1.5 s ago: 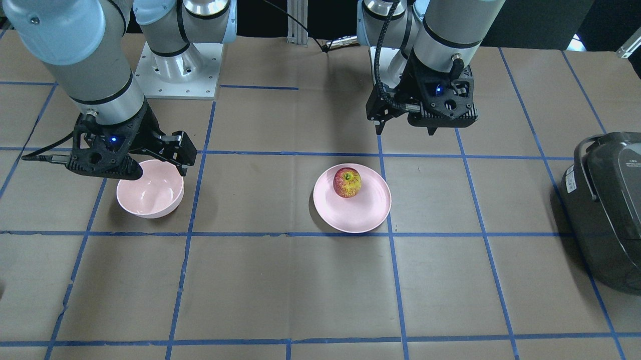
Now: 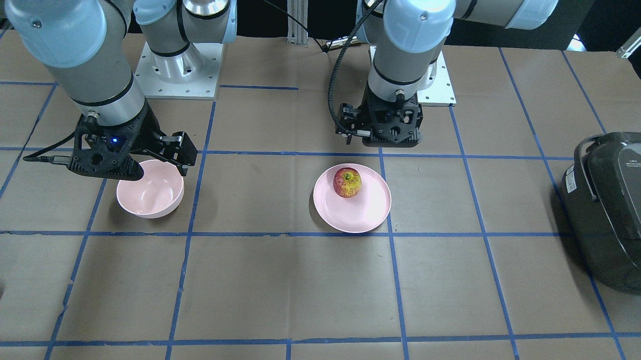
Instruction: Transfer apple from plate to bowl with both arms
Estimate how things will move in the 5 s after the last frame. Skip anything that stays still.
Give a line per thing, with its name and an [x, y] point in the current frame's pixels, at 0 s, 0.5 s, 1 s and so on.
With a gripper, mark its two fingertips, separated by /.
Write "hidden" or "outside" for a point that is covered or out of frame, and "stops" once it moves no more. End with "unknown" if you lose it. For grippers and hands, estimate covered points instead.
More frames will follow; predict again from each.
red-yellow apple: [348, 182] [348, 182] [348, 182] [348, 182] [348, 181] [348, 181] [341, 176] [333, 171] [307, 176] [264, 190] [222, 204]
pink bowl: [150, 189] [150, 189] [150, 189] [154, 192] [162, 197] [170, 202] [191, 202] [213, 203] [223, 203] stops
robot's left gripper: [378, 148]/[338, 147] [365, 169]/[331, 161] [360, 189]/[331, 174] [356, 198]/[331, 180] [357, 190]/[338, 175] [363, 187]/[340, 171] [362, 174]/[331, 166] [352, 168]/[320, 166] [324, 172]/[294, 173] [283, 187]/[253, 192] [237, 197]/[208, 205]
robot's right gripper: [182, 173]/[133, 168] [150, 182]/[106, 178] [139, 193]/[100, 191] [136, 195]/[110, 193] [128, 195]/[125, 195] [148, 201]/[146, 201] [191, 197]/[189, 197] [203, 196]/[188, 195] [195, 205]/[163, 201] [149, 196]/[101, 189] [116, 182]/[64, 172]

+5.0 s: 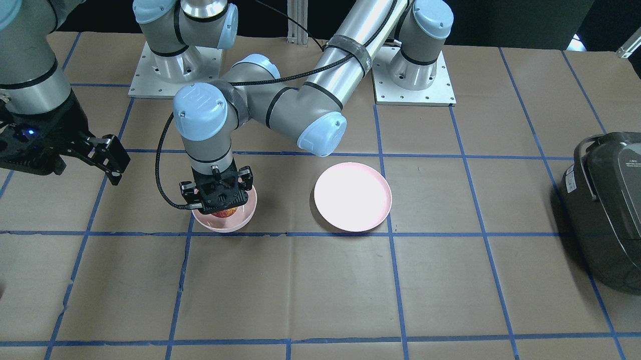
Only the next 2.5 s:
robot's left gripper: [237, 197]/[208, 205] [238, 192]/[201, 202] [252, 181]/[211, 187] [310, 158]/[265, 159] [391, 127]/[344, 123] [423, 114]/[377, 111]
robot's right gripper: [116, 182]/[65, 172] [112, 181]/[61, 170] [111, 181]/[60, 170] [124, 179]/[73, 170] [166, 174]/[114, 170] [176, 173]/[125, 169]

